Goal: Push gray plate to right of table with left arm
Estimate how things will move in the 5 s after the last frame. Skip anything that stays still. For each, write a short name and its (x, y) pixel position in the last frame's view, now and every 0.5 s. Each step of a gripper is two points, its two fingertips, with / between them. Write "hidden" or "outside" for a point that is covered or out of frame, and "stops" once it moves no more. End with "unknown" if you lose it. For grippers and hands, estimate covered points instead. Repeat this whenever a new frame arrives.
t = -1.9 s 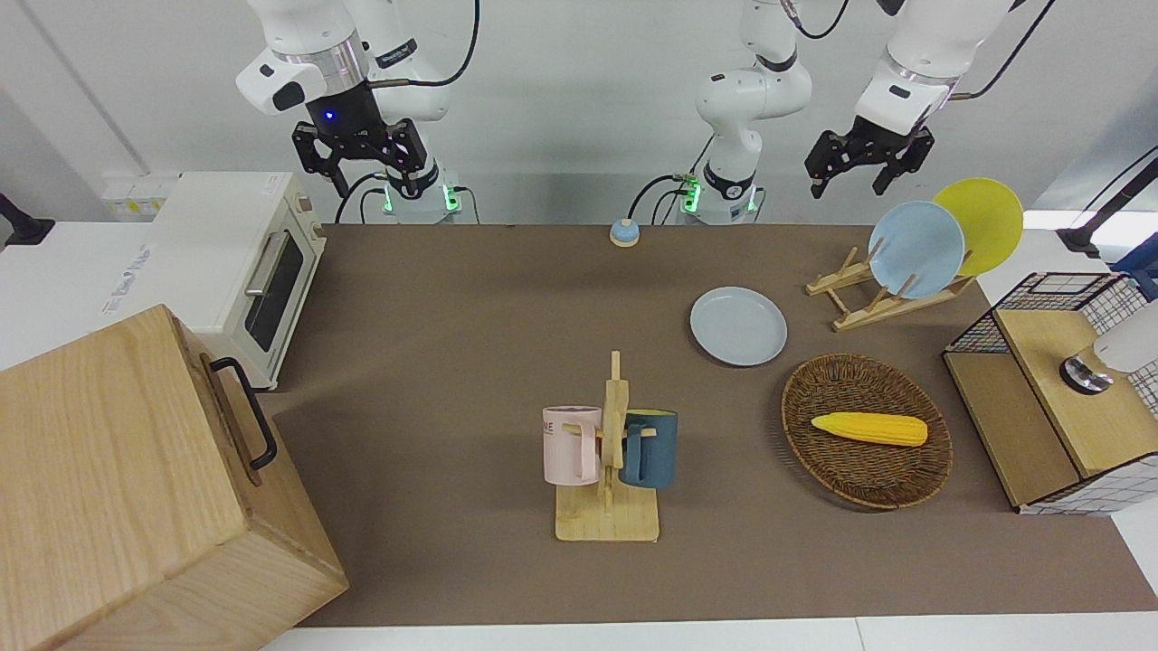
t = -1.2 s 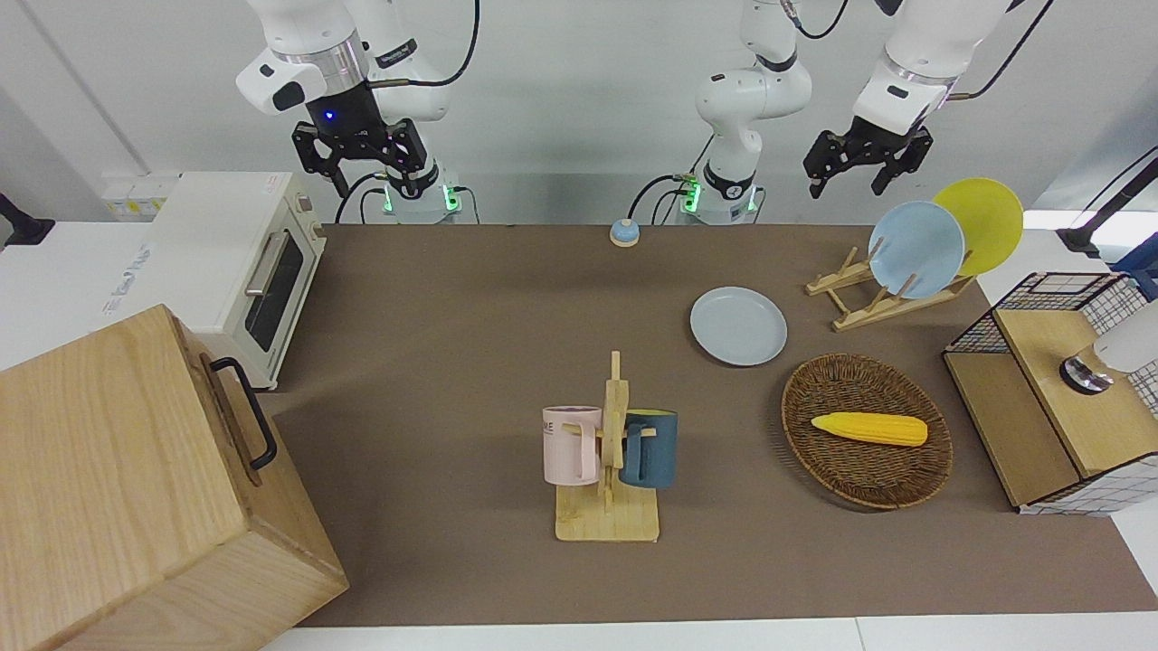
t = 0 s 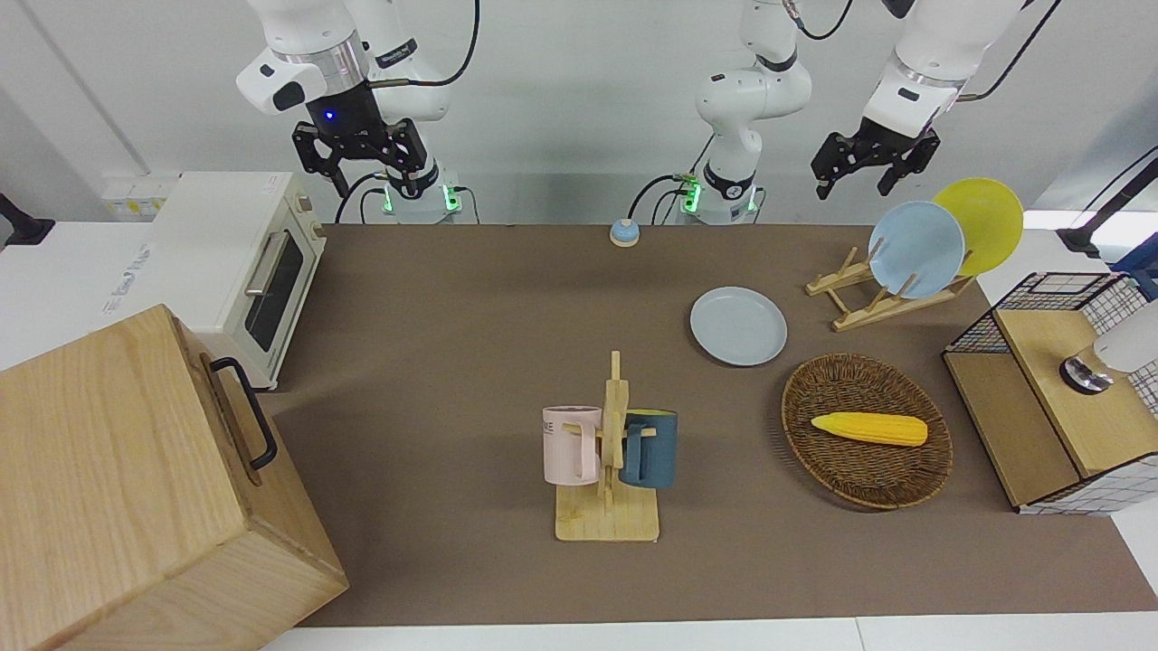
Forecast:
right gripper: (821, 199)/(883, 195) (833, 204)/(891, 199) (824, 219)/(880, 214) (813, 235)/(867, 230) (796, 253)/(845, 247) (780, 271)/(825, 266) (769, 288)/(810, 283) (759, 299)/(798, 293) (756, 309)/(781, 302) (760, 310)/(769, 306) (761, 309)/(767, 306)

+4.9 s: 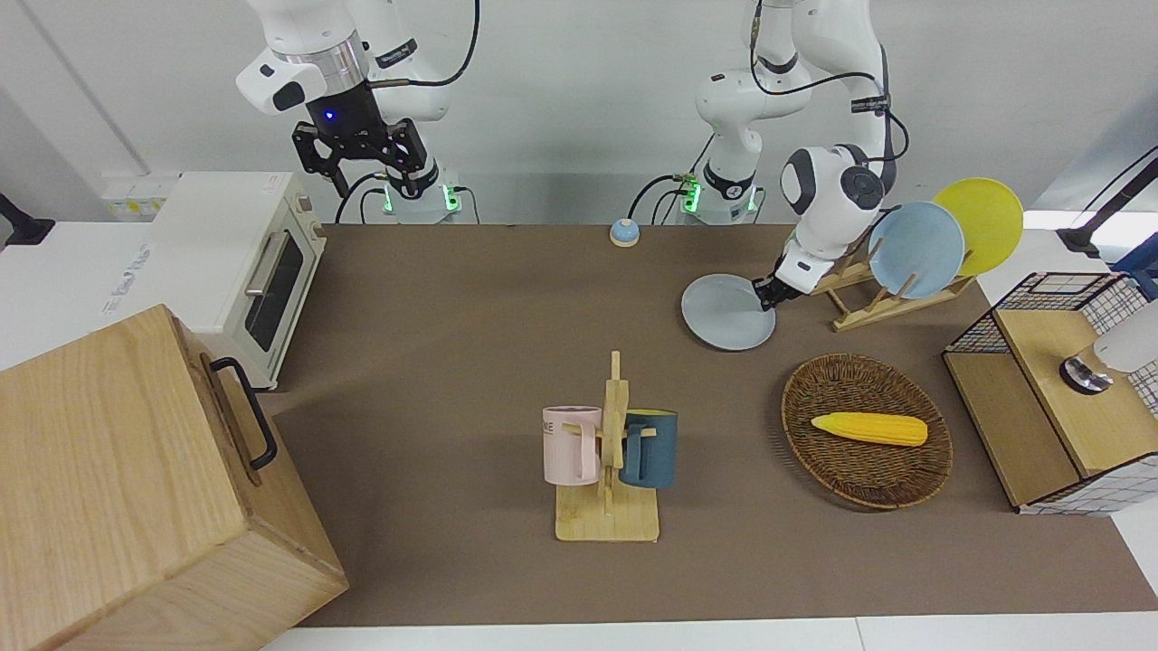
gray plate: (729, 311) (726, 313) (695, 313) (661, 313) (634, 314) (610, 317) (587, 319) (568, 319) (550, 317) (532, 314) (509, 308)
right gripper: (762, 309)/(767, 306) (760, 309)/(765, 306) (730, 307)/(735, 304) (697, 305)/(703, 303) (669, 304)/(675, 302) (645, 306)/(651, 303) (622, 307)/(627, 304) (603, 305)/(608, 302) (586, 303)/(591, 300) (568, 300)/(573, 298) (546, 296)/(551, 293)

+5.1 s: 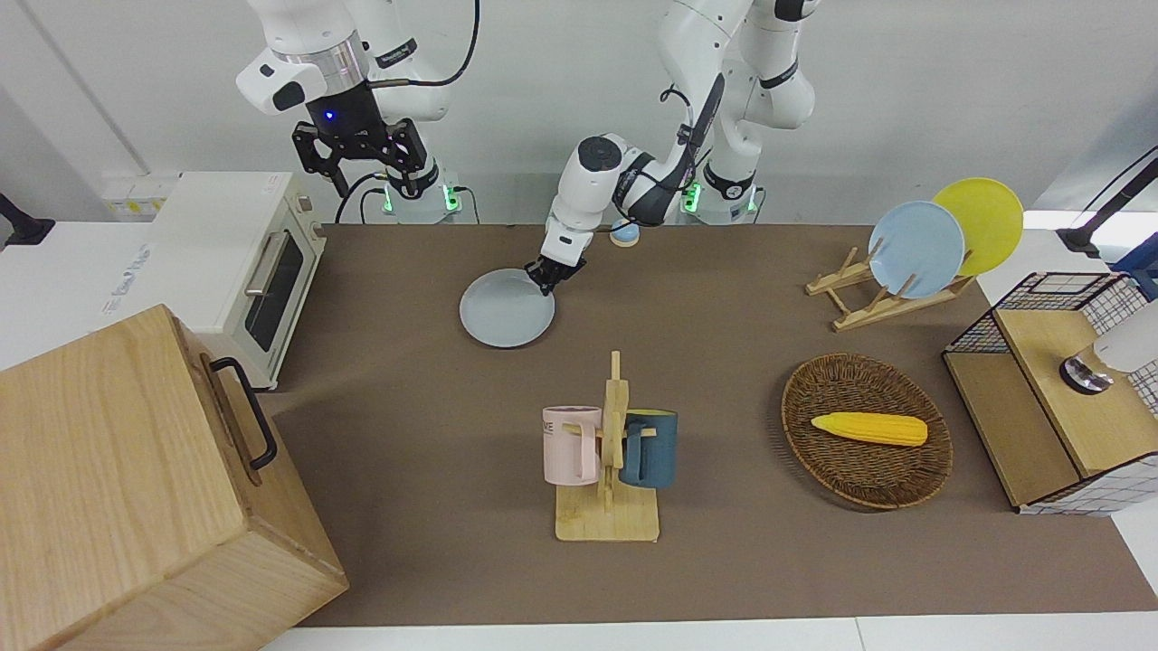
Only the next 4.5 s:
right gripper: (543, 295)/(548, 293) (535, 301)/(547, 296) (525, 302)/(559, 295) (537, 301)/(577, 292) (576, 292)/(622, 284) (672, 266)/(719, 261) (774, 220)/(823, 216) (794, 193)/(847, 190) (801, 182)/(854, 180) (805, 175)/(859, 174)

